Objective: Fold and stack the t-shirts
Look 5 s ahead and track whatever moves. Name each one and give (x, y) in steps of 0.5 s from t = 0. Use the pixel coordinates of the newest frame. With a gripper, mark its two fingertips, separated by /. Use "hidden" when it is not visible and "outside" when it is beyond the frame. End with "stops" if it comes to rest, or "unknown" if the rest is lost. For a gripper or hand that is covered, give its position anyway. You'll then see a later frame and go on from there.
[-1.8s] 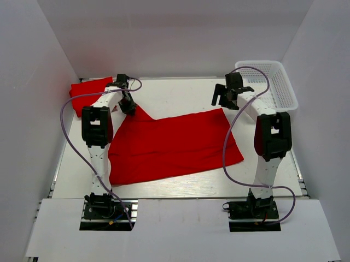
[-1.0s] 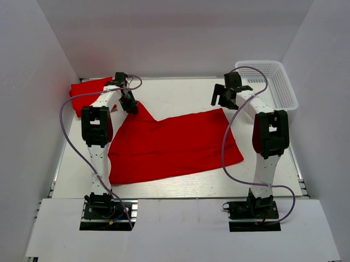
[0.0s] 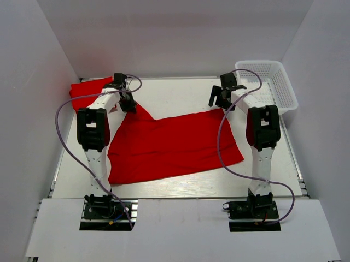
red t-shirt: (171, 145) (171, 145) (171, 145) (172, 147) (173, 151) (175, 152) (177, 153) (176, 155) (174, 156) (174, 156) (175, 146)
robot's left gripper: (136, 112)/(136, 112) (135, 113)/(135, 113) (134, 115)/(134, 115) (130, 126)/(130, 126) (131, 147)/(131, 147) (134, 160)/(134, 160) (139, 169)/(139, 169) (142, 176)/(142, 176) (138, 162)/(153, 158) (134, 155)/(150, 149) (132, 153)/(146, 146)
robot's right gripper: (212, 106)/(226, 110) (213, 110)/(224, 112) (219, 111)/(219, 111) (221, 111)/(221, 111) (223, 115)/(223, 115) (224, 113)/(224, 113) (224, 114)/(224, 114) (227, 123)/(227, 123) (225, 129)/(242, 130) (212, 128)/(227, 127) (205, 137)/(219, 137)

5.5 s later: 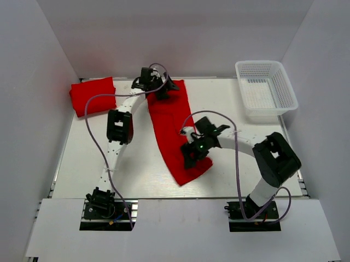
red t-shirt: (177, 131) (179, 130) (179, 129) (179, 128) (178, 124) (177, 122) stops
robot's left gripper: (170, 97)/(179, 90) (181, 92)/(189, 85) (160, 58)/(174, 53) (132, 114)/(148, 109) (133, 139)/(149, 133) (138, 151)/(154, 147) (143, 159)/(158, 157) (145, 161)/(161, 159) stops
robot's right gripper: (185, 168)/(194, 160) (178, 166)/(185, 154) (178, 128)/(193, 122) (173, 115)/(188, 113) (167, 103)/(181, 103) (168, 104)/(181, 102) (190, 152)/(203, 150) (189, 161)/(202, 160) (187, 161)/(199, 160) (193, 161)/(193, 161) (191, 157)/(191, 157)

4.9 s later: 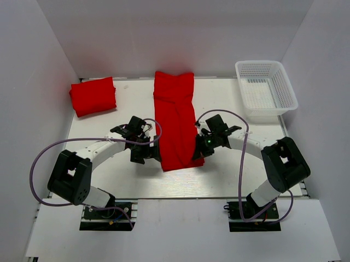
robot's left gripper: (145, 163)/(161, 161) (145, 163)/(161, 161) (145, 163)/(161, 161) (145, 164)/(161, 162) (145, 164)/(161, 162) (145, 164)/(161, 162) (144, 164)/(160, 162) (144, 164)/(160, 162) (144, 165)/(160, 163) (144, 165)/(160, 163) (148, 166)/(165, 167)
robot's right gripper: (192, 159)/(192, 159) (188, 160)/(188, 160) (182, 163)/(182, 163) (183, 158)/(196, 154) (185, 161)/(198, 157) (193, 159)/(193, 159) (189, 158)/(189, 158) (178, 158)/(178, 158) (173, 170)/(180, 161) (174, 159)/(183, 150) (193, 161)/(208, 158)

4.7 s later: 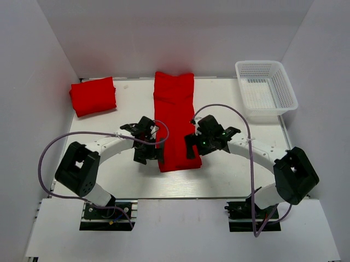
red t-shirt: (176, 122) (176, 122) (176, 122) (175, 122) (175, 115) (175, 108) (175, 104) stops
robot's left gripper: (147, 163)/(163, 163) (149, 167)/(165, 167) (162, 170)/(163, 170) (164, 171)/(164, 171) (168, 147)/(168, 147) (167, 121)/(167, 121) (158, 108)/(158, 108) (158, 107)/(158, 107) (152, 106)/(164, 102) (139, 97)/(152, 91) (146, 132)/(161, 129)
robot's right gripper: (187, 157)/(201, 152) (193, 162)/(208, 159) (197, 165)/(197, 165) (196, 162)/(196, 162) (194, 142)/(194, 142) (190, 117)/(190, 117) (192, 106)/(192, 106) (191, 105)/(191, 105) (186, 102)/(194, 103) (188, 84)/(200, 85) (190, 124)/(202, 124)

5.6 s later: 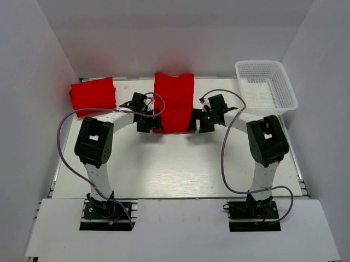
red t-shirt: (174, 104) (174, 104) (173, 111) (174, 123) (174, 122) (173, 119) (173, 114) (173, 107) (173, 105) (172, 103) (171, 102)
robot's left gripper: (150, 132)/(163, 130) (156, 132)/(159, 132) (154, 137)/(154, 137) (155, 157)/(155, 157) (156, 133)/(156, 133) (154, 113)/(154, 113) (152, 103)/(152, 103) (153, 95)/(153, 95) (155, 95)/(155, 95) (147, 88)/(159, 81) (142, 92)/(156, 89)
robot's right gripper: (187, 131)/(199, 132) (187, 130)/(194, 130) (195, 137)/(195, 137) (201, 154)/(201, 154) (200, 135)/(200, 135) (196, 111)/(196, 111) (193, 100)/(193, 100) (194, 93)/(194, 93) (191, 90)/(191, 90) (185, 79)/(195, 80) (190, 89)/(201, 89)

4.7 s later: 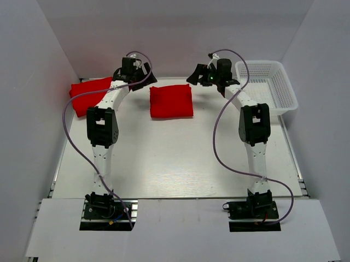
red t-shirt: (171, 102) (171, 102) (171, 102) (172, 102) (156, 98) (134, 91) (121, 88) (111, 79) (101, 81) (95, 88) (95, 90)
robot's left gripper: (143, 86)/(156, 81) (143, 101)/(157, 99) (149, 102)/(161, 101) (158, 100)/(158, 100) (145, 86)/(145, 86) (123, 80)/(123, 80) (114, 75)/(114, 75) (102, 65)/(103, 65) (89, 70)/(89, 70) (68, 80)/(86, 79) (75, 76)/(92, 75)
robot's right gripper: (187, 80)/(197, 80) (193, 92)/(204, 92) (198, 100)/(210, 100) (205, 104)/(219, 103) (212, 109)/(228, 108) (215, 109)/(231, 108) (215, 109)/(231, 109) (214, 108)/(230, 108) stops

